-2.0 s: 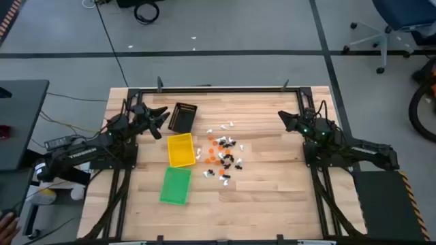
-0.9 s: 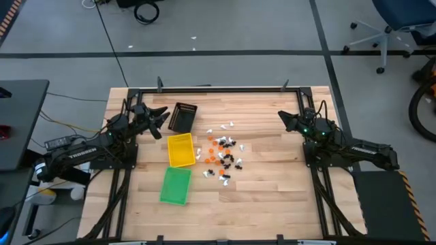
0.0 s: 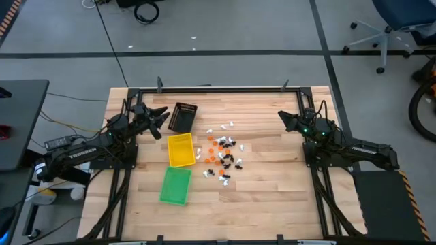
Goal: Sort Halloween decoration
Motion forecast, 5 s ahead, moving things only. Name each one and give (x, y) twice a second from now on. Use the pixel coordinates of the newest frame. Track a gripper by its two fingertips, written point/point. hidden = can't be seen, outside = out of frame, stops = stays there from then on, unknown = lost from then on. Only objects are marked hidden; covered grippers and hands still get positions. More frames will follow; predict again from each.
robot's left gripper: (167, 109)/(170, 113) (168, 109)/(170, 113) (167, 109)/(170, 113) (167, 109)/(170, 113) (168, 109)/(170, 113) (168, 109)/(170, 113) (167, 109)/(170, 113) (168, 109)/(170, 113) (167, 109)/(169, 112) (170, 105)/(172, 110) (181, 114)/(182, 119)
robot's right gripper: (278, 112)/(280, 111) (278, 112)/(280, 111) (278, 112)/(280, 111) (278, 112)/(280, 111) (278, 112)/(280, 111) (278, 112)/(280, 111) (278, 112)/(280, 111) (279, 109)/(281, 109) (282, 105)/(284, 104) (275, 104)/(276, 102) (242, 113)/(245, 108)

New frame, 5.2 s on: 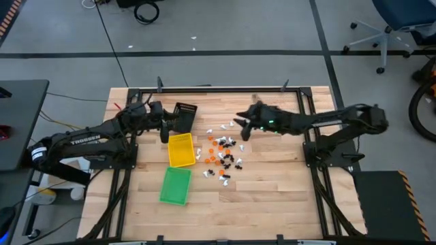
orange pumpkin decoration: (211, 138) (211, 138) hidden hidden hidden hidden hidden (188, 145) (187, 148) (187, 151) (187, 152)
robot's right gripper: (233, 119)/(236, 114) (216, 130)/(219, 121) (208, 140)/(210, 132) (208, 144)/(210, 136) (209, 144)/(210, 138) (211, 143)/(212, 139) (207, 142)/(207, 137) (192, 145)/(193, 141) (181, 151)/(181, 147) (182, 153)/(182, 146) (199, 149)/(199, 142)

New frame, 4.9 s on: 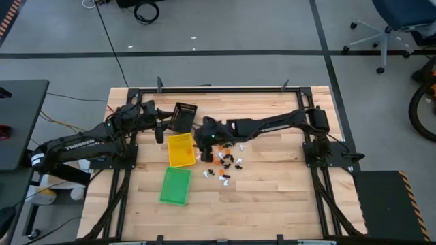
orange pumpkin decoration: hidden hidden hidden hidden hidden (186, 151) (183, 155) (180, 159) (179, 162) stops
orange pumpkin decoration: (213, 159) (213, 159) hidden hidden (215, 167) stops
robot's right gripper: (194, 147)/(194, 139) (207, 153)/(208, 145) (209, 155)/(210, 147) (210, 154)/(210, 148) (207, 150)/(208, 146) (187, 150)/(187, 146) (182, 157)/(183, 151) (190, 146)/(190, 137) (203, 133)/(205, 125) (207, 136)/(209, 128) (209, 137)/(210, 133)

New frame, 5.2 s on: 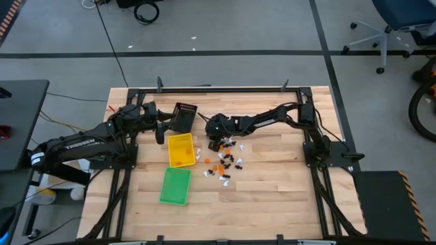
robot's right gripper: (209, 137)/(210, 134) (203, 135)/(203, 133) (188, 127)/(189, 124) (179, 123)/(181, 120) (183, 120)/(185, 114) (197, 123)/(199, 117) (212, 127)/(215, 121) (220, 127)/(223, 121) (220, 127)/(224, 120) (222, 129)/(226, 123) (222, 130)/(223, 128)

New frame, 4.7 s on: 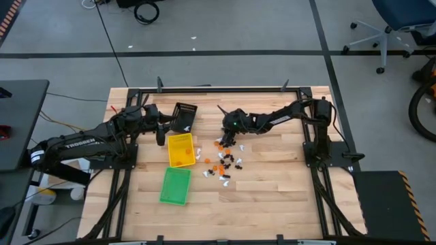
white ghost decoration: hidden (219, 129) (202, 124) (188, 121) stops
orange pumpkin decoration: (216, 143) (216, 143) hidden (216, 143) (216, 143) (216, 143) hidden hidden hidden (189, 144) (183, 148)
robot's right gripper: (223, 130)/(225, 125) (220, 130)/(221, 129) (201, 124)/(202, 122) (184, 123)/(185, 121) (189, 123)/(190, 118) (210, 142)/(212, 136) (213, 146)/(214, 137) (215, 145)/(216, 140) (208, 142)/(209, 138) (186, 148)/(186, 143) (187, 152)/(188, 144)

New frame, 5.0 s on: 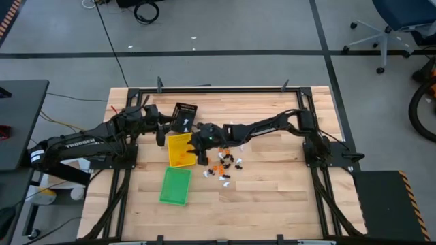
robot's right gripper: (187, 152)/(188, 144) (205, 163)/(205, 155) (208, 163)/(208, 156) (206, 162)/(206, 155) (207, 163)/(207, 156) (207, 160)/(207, 156) (201, 157)/(201, 154) (196, 152)/(196, 149) (203, 158)/(204, 151) (207, 159)/(208, 153) (207, 159)/(207, 155)

